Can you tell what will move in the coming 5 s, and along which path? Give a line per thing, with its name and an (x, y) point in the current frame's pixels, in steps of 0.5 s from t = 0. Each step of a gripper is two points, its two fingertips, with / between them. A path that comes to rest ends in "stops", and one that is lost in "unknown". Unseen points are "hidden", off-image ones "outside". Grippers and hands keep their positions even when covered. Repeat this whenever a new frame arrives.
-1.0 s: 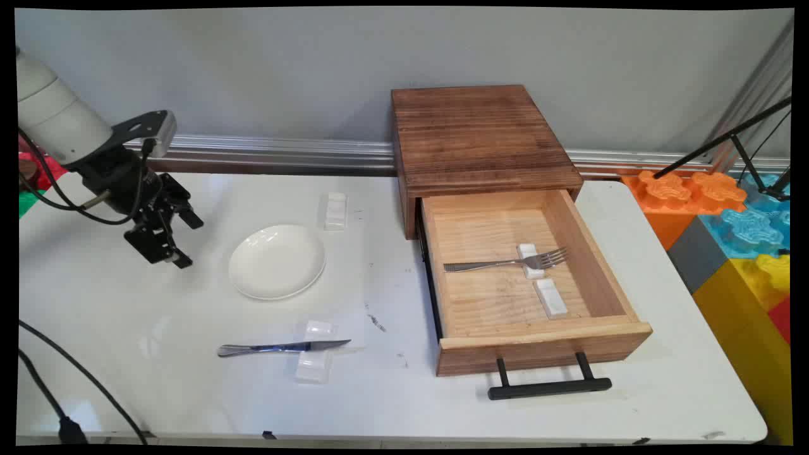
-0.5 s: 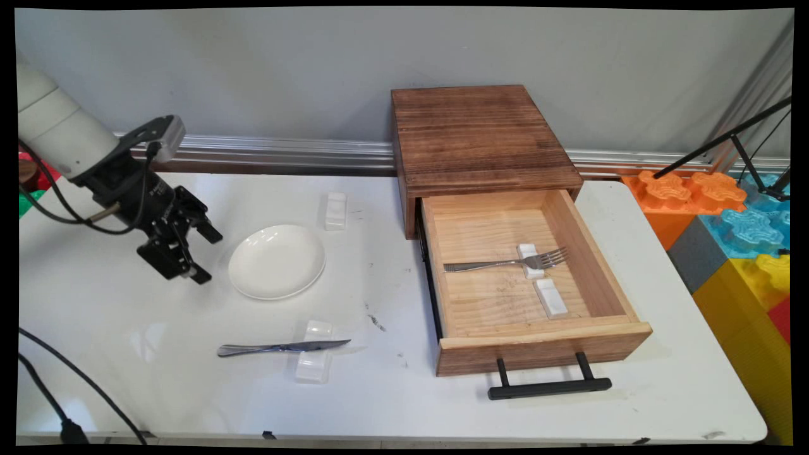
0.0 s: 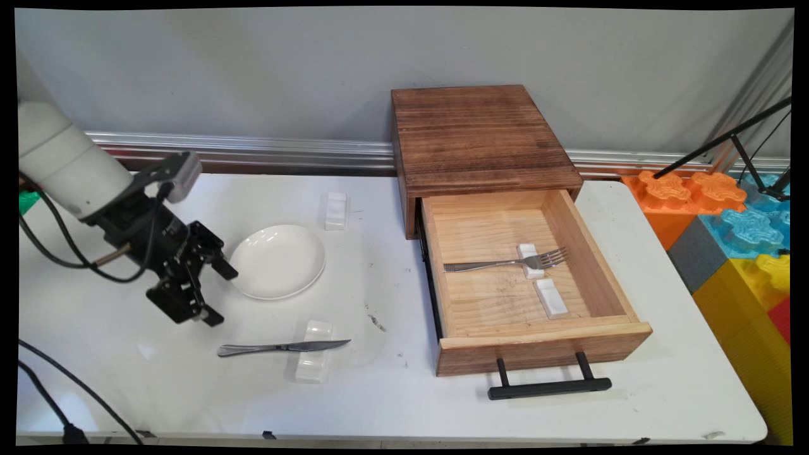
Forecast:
silver table knife: (283, 348) (283, 348) (283, 348) (283, 348) (283, 348) (283, 348) (283, 347) (283, 343) (292, 319) (301, 293) (311, 268)
black robot gripper: (219, 321)/(234, 276) (234, 344)/(249, 295) (246, 356)/(261, 307) (257, 363)/(271, 314) (268, 370)/(281, 320) (276, 368)/(286, 329) (283, 361)/(289, 338) (286, 351)/(289, 341) (294, 327)/(298, 318) (303, 303)/(307, 293) (312, 278)/(316, 268)

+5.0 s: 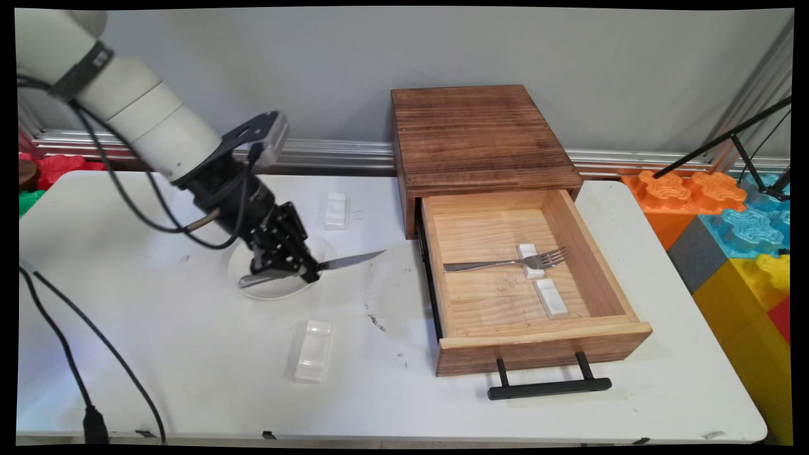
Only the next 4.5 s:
silver table knife: (311, 268) (368, 257) (426, 247) (485, 241) (520, 247) (532, 257) (535, 269) (538, 280) (532, 287) (526, 294)
black robot gripper: (312, 278)/(316, 268) (370, 267)/(371, 257) (428, 256)/(426, 247) (488, 251)/(485, 241) (524, 257)/(520, 247) (536, 267)/(532, 257) (539, 278)/(535, 269) (542, 289)/(538, 280) (534, 296)/(531, 287) (527, 302)/(525, 294)

